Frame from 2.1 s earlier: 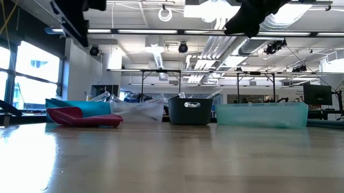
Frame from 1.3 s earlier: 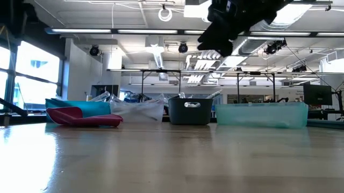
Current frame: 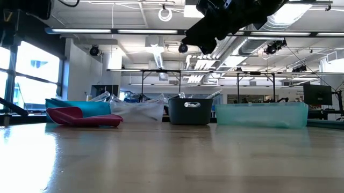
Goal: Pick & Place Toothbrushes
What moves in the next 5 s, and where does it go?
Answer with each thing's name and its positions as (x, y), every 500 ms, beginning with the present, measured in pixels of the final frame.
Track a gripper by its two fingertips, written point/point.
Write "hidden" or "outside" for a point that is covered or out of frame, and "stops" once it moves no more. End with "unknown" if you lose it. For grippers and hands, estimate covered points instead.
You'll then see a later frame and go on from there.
robot's left gripper: outside (3, 23)/outside outside outside outside outside outside outside outside outside outside
robot's right gripper: (186, 35)/(183, 41) (186, 32)/(183, 39) (185, 17)/(181, 25) stops

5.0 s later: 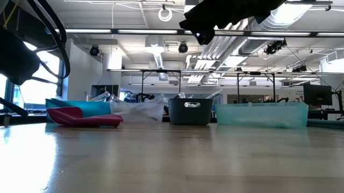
dark wrapped toothbrush: hidden hidden (5, 78) (42, 56) (78, 63) (94, 69) (96, 74) (90, 85) (87, 94) (87, 97) (88, 98)
robot's left gripper: outside outside outside (66, 55)/(66, 54) (100, 53)/(100, 53) (111, 59)/(111, 59) (110, 64)/(111, 64) (103, 74)/(103, 75) (97, 86)/(97, 86) (96, 89)/(97, 90) (94, 88)/(97, 91)
robot's right gripper: (185, 17)/(181, 25) (185, 17)/(181, 25) (185, 17)/(181, 25) (188, 23)/(184, 31) (188, 23)/(184, 31) (186, 28)/(183, 35) stops

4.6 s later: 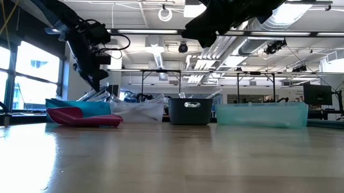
robot's left gripper: (96, 89)/(97, 90) (94, 88)/(97, 91) (95, 89)/(99, 92) (99, 86)/(103, 88) (93, 67)/(98, 67) (104, 63)/(107, 61) (101, 66)/(103, 62) (90, 70)/(93, 64) (69, 71)/(72, 62) (50, 63)/(52, 48) outside

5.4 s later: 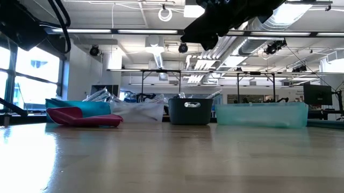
beige wrapped toothbrush: hidden hidden hidden hidden hidden (2, 123) (24, 98) (86, 81) (114, 66) (132, 50) (147, 38)
robot's left gripper: outside outside outside outside outside outside (21, 97)/(21, 97) (113, 69)/(113, 69) (147, 37)/(147, 37) (151, 16)/(151, 16) (151, 16)/(151, 15)
robot's right gripper: (184, 33)/(182, 39) (184, 32)/(182, 38) (184, 32)/(182, 38) (184, 32)/(182, 38) (184, 32)/(182, 38) (185, 32)/(183, 38) (191, 26)/(188, 34) (188, 32)/(186, 40) (180, 27)/(179, 34) (163, 29)/(164, 36) (150, 31)/(154, 41)

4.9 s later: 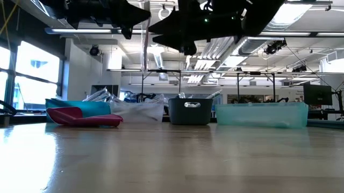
beige wrapped toothbrush: (146, 38) (150, 39) (154, 40) (154, 41) (154, 42) (154, 43) (155, 47) (174, 50) (215, 50) (246, 70) (257, 99)
robot's left gripper: (151, 16)/(151, 16) (156, 19)/(156, 19) (158, 19)/(158, 19) (158, 20)/(158, 19) (158, 22)/(158, 21) (157, 34)/(156, 28) (157, 39)/(155, 31) (147, 38)/(145, 32) (134, 56)/(133, 51) (132, 59)/(131, 54) (131, 61)/(130, 55)
robot's right gripper: (151, 29)/(155, 38) (149, 27)/(153, 37) (149, 28)/(153, 38) (151, 34)/(152, 38) (152, 38)/(152, 40) (152, 39)/(152, 41) (153, 40)/(153, 42) (165, 50)/(166, 51) (216, 48)/(218, 48) (244, 67)/(245, 67) (251, 98)/(252, 98)

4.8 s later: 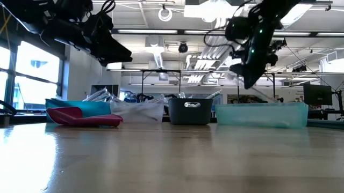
beige wrapped toothbrush: (257, 92) (257, 111) (257, 116) (258, 121) stops
robot's left gripper: (132, 60)/(131, 54) (131, 62)/(130, 56) (131, 62)/(130, 56) (131, 62)/(130, 57) (131, 62)/(130, 56) (131, 61)/(130, 56) (131, 61)/(130, 56) (131, 62)/(130, 57) (131, 62)/(130, 57) (128, 66)/(127, 62) (118, 55)/(115, 50)
robot's right gripper: (248, 87)/(249, 86) (257, 110)/(258, 110) (259, 118)/(261, 117) (253, 104)/(259, 101) (224, 73)/(225, 74) (200, 50)/(200, 50) (196, 35)/(196, 35) (195, 31)/(195, 31) (195, 31)/(195, 31) (195, 30)/(195, 30) (202, 24)/(202, 24)

